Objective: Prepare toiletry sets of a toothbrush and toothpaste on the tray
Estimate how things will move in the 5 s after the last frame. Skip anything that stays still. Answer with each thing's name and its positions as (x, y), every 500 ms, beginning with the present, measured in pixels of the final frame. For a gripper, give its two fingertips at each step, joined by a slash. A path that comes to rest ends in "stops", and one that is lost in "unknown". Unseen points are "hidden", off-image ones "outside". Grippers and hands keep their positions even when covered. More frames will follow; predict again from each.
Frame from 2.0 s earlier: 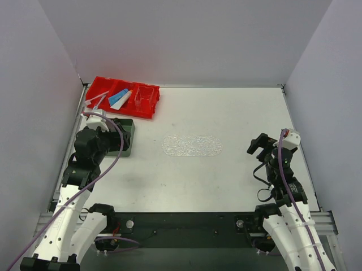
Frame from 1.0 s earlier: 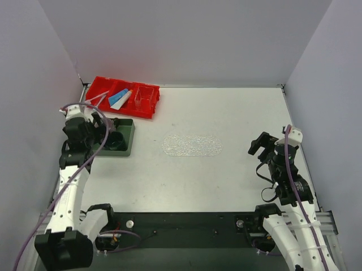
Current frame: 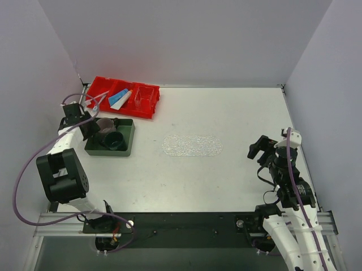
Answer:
mauve mug with black handle: (105, 128) (105, 128) (104, 129) (103, 120) (139, 123) (169, 144) (176, 148) (175, 148) (175, 148) (176, 151) (177, 152)
robot's left gripper: (91, 134)/(98, 129) (95, 132)/(98, 130) (95, 131)/(95, 131) (86, 122)/(86, 122) (128, 119)/(128, 119) (161, 141)/(161, 141) (166, 144)/(166, 144) (165, 145)/(165, 145) (166, 145)/(166, 145) stops
robot's right gripper: (251, 146)/(270, 152) (250, 146)/(270, 153) (250, 146)/(269, 153) (251, 144)/(269, 151) (244, 142)/(259, 148) (202, 142)/(214, 142) (185, 143)/(194, 143) (182, 143)/(192, 143) (180, 146)/(187, 145) (183, 144)/(188, 143) (184, 147)/(186, 147)

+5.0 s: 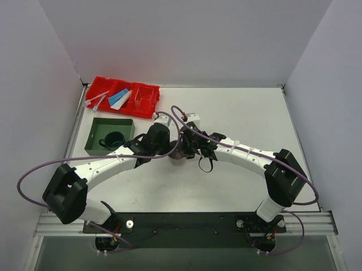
mauve mug with black handle: (177, 152) (184, 151) (201, 143) (213, 146) (216, 143) stops
robot's left gripper: (168, 147)/(168, 147) (169, 145)/(179, 147) (167, 136)/(181, 139) (152, 125)/(167, 126) (152, 125)/(166, 127) stops
robot's right gripper: (184, 148)/(187, 147) (192, 148)/(194, 147) (207, 139)/(209, 138) (221, 140)/(223, 139) (221, 136)/(223, 135) (221, 137)/(223, 135) (221, 138)/(223, 137) (221, 136)/(223, 135) (219, 137)/(223, 134) (218, 136)/(223, 133) (219, 130)/(226, 126)

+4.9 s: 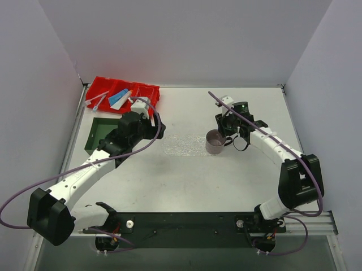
robot's left gripper: (149, 125)/(164, 126) (147, 124)/(162, 126) (132, 116)/(146, 116) (125, 84)/(136, 83) (132, 92)/(140, 92) (134, 95)/(142, 96) (133, 95)/(140, 96) (134, 98)/(139, 99) (135, 99)/(136, 99) (137, 97)/(137, 97) (134, 96)/(134, 96)
robot's right gripper: (219, 130)/(225, 127) (228, 127)/(236, 124) (238, 136)/(248, 134) (235, 142)/(244, 141) (232, 147)/(241, 146) (231, 149)/(240, 148) stops

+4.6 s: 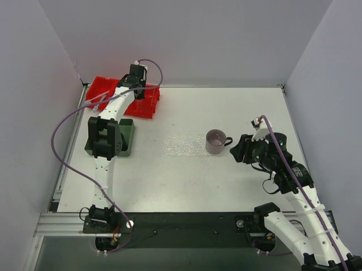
clear plastic toothbrush holder: (146, 99) (151, 98) (155, 98) (167, 117) (172, 123) (177, 129) (180, 132) (185, 134) (190, 133) (194, 132) (189, 133)
robot's left gripper: (137, 97)/(137, 97) (133, 94)/(133, 94) (143, 100)/(143, 100) (154, 120)/(154, 120) (157, 124)/(157, 124) (161, 130)/(161, 130) (162, 130)/(162, 130) (169, 132)/(181, 140) (172, 127)/(186, 138) (164, 118)/(173, 124) (176, 124)/(178, 128)
robot's right gripper: (231, 150)/(239, 149) (231, 150)/(240, 149) (221, 139)/(229, 141) (188, 130)/(198, 131) (173, 122)/(184, 123) (177, 126)/(185, 127) (180, 126)/(183, 126) (184, 134)/(186, 134) (194, 128)/(196, 128) (205, 124)/(206, 124) (197, 124)/(199, 123)

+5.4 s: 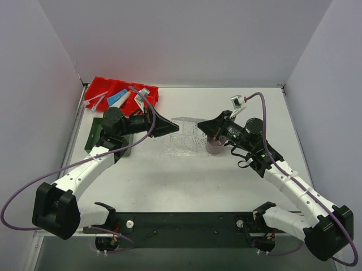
clear plastic toothbrush holder: (188, 133) (186, 134) (179, 134) (171, 133) (169, 134) (168, 134) (168, 134) (168, 134) (175, 135) (182, 137) (189, 139)
robot's left gripper: (179, 127)/(179, 127) (179, 129)/(179, 129) (171, 124)/(171, 124) (168, 126)/(168, 126) (167, 128)/(167, 128) (167, 128)/(167, 127) (167, 127)/(167, 127) (166, 128)/(167, 128) (165, 127)/(171, 127) (147, 120)/(158, 121) (137, 116)/(149, 116)
robot's right gripper: (197, 124)/(198, 123) (196, 125)/(200, 124) (201, 125)/(209, 125) (172, 134)/(180, 131) (170, 141)/(177, 139) (171, 137)/(177, 137) (168, 139)/(173, 139) (169, 139)/(172, 138) (175, 139)/(178, 139) (185, 137)/(188, 137) (185, 137)/(188, 137)

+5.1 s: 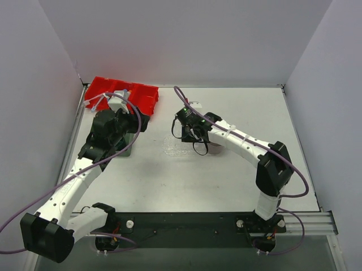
robot's left gripper: (136, 115)/(149, 116) (135, 115)/(147, 116) (135, 115)/(147, 116) (134, 115)/(147, 115) (134, 115)/(147, 115) (134, 115)/(147, 115) (134, 115)/(147, 116) (135, 115)/(147, 116) (135, 115)/(147, 116) (135, 116)/(147, 117) (123, 117)/(138, 117)
robot's right gripper: (185, 139)/(189, 139) (189, 142)/(193, 142) (190, 143)/(193, 143) (191, 143)/(195, 143) (193, 144)/(196, 144) (192, 145)/(196, 145) (192, 146)/(196, 146) (193, 145)/(196, 145) (192, 145)/(197, 145) (190, 144)/(199, 144) (193, 138)/(202, 138)

